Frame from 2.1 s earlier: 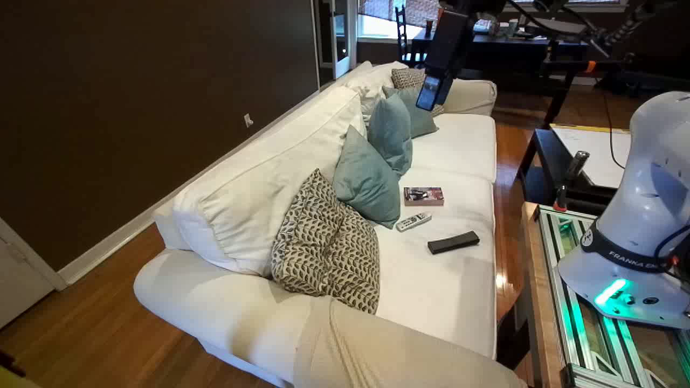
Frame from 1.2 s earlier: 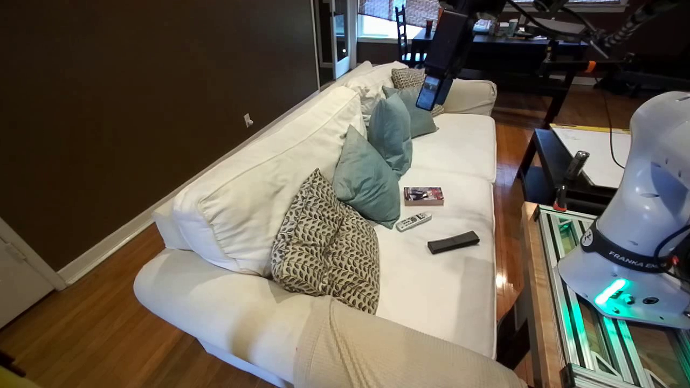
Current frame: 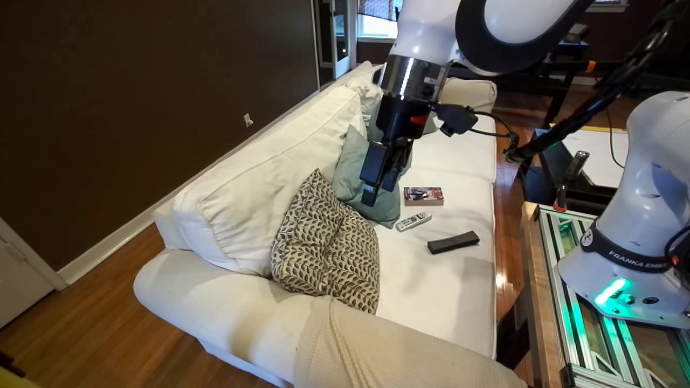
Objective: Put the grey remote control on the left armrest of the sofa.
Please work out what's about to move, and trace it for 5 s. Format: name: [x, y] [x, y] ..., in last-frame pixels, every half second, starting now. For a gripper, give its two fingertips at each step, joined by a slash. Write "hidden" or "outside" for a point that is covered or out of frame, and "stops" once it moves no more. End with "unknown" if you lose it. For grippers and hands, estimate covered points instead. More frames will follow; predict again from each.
gripper: [387, 190]/[369, 205] [387, 188]/[369, 202] [426, 185]/[406, 197] [448, 178]/[434, 190] [446, 176]/[434, 188] [446, 176]/[434, 188] [447, 174]/[436, 188] [441, 183]/[433, 198] [433, 191]/[427, 206] stops

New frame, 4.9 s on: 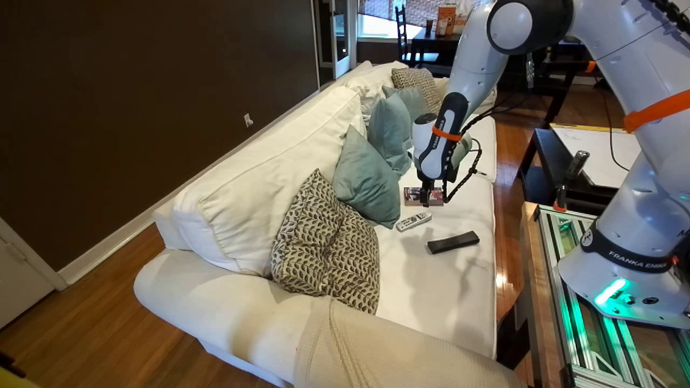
grey remote control: [414, 221] [414, 221] [414, 221] [414, 221] [414, 221] [413, 221] [412, 221] [403, 220] [393, 218] [382, 223] [366, 236]
gripper: [431, 190]/[427, 206] [425, 193]/[425, 210] [420, 200]/[422, 216] [412, 204]/[415, 220] [408, 210]/[412, 226] [409, 217]/[412, 228] [408, 219]/[411, 228] [398, 217]/[402, 226] [385, 215]/[390, 225] [375, 222]/[382, 233] [357, 235]/[367, 246]

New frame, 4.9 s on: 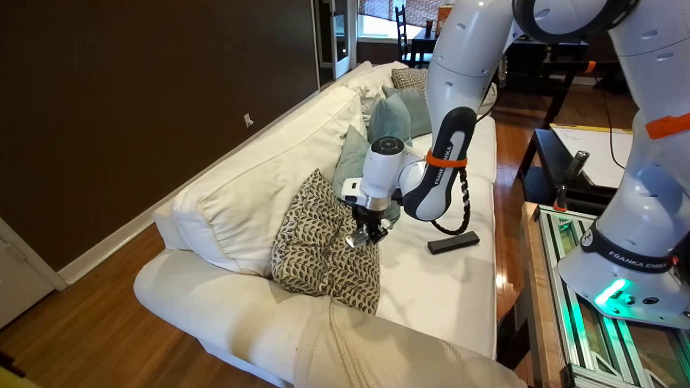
grey remote control: [368, 233] [355, 257] [349, 281] [347, 280] [341, 286] [335, 304] [334, 317] [334, 326] [329, 334] stops
gripper: [359, 232]/[369, 244] [348, 256]/[360, 267] [339, 279]/[355, 290] [340, 277]/[355, 289] [333, 281]/[348, 293] [324, 300]/[341, 312] [326, 313]/[343, 325] [326, 320]/[345, 332] [321, 329]/[339, 341] [319, 336]/[338, 347] [309, 329]/[341, 347]

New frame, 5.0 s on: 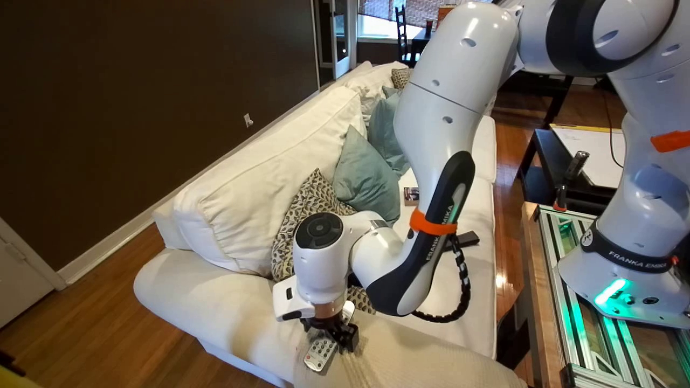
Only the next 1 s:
gripper: [309, 329]/[341, 347] [307, 310]/[337, 331] [311, 274]/[333, 301]

